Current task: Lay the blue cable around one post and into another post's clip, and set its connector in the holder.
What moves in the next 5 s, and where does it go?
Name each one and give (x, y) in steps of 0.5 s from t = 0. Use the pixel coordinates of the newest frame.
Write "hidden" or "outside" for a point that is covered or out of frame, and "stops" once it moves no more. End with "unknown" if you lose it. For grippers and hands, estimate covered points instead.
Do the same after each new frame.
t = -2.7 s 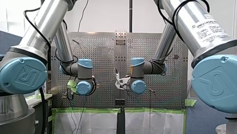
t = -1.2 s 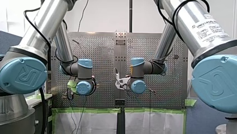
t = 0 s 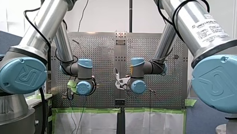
blue cable: (84, 104) (84, 104) (84, 104) (84, 104) (84, 104) (84, 104) (85, 104) (85, 104) (85, 104) (85, 104) (77, 102)
robot's left gripper: (93, 82) (93, 82) (93, 82) (93, 82) (93, 82) (93, 82) (93, 82) (93, 82) (94, 81) (93, 81) (84, 83)
robot's right gripper: (128, 79) (128, 79) (128, 79) (128, 79) (128, 79) (128, 79) (128, 79) (128, 79) (128, 79) (128, 80) (123, 87)

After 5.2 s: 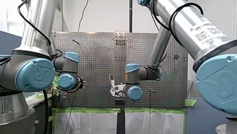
blue cable: (74, 101) (78, 101) (84, 100) (86, 96) (81, 91) (75, 84) (69, 78) (67, 77) (67, 75) (65, 74) (65, 71)
robot's left gripper: (82, 83) (85, 83) (90, 79) (93, 67) (87, 51) (81, 37) (76, 24) (74, 27) (70, 29) (64, 37) (57, 42)
robot's right gripper: (123, 87) (122, 79) (123, 63) (122, 51) (116, 46) (114, 41) (110, 36) (105, 37) (106, 30) (106, 32) (116, 42)

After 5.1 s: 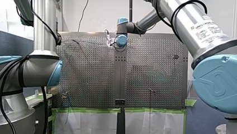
blue cable: (65, 70) (70, 69) (72, 68) (76, 66) (83, 66) (88, 67) (96, 63) (99, 64) (98, 77) (96, 77) (96, 77)
robot's left gripper: (58, 42) (64, 42) (64, 42) (65, 42) stops
robot's right gripper: (119, 44) (132, 47) (143, 52) (155, 65) (165, 81) (165, 96) (174, 111) (181, 114) (174, 98) (164, 83) (162, 74)

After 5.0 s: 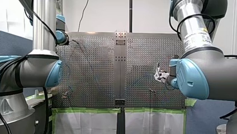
robot's left gripper: (67, 42) (67, 42) (67, 42) (68, 42) (68, 42) (69, 44) (69, 47) (69, 44) (69, 43) (71, 42) (70, 39)
robot's right gripper: (162, 74) (167, 82) (176, 94) (175, 93) (174, 97) (175, 99) stops

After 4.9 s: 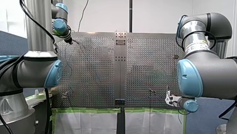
robot's left gripper: (70, 41) (72, 33) (73, 32) (74, 26) (75, 20) (76, 27) (75, 27) (75, 28) (74, 30) (72, 31) (72, 31)

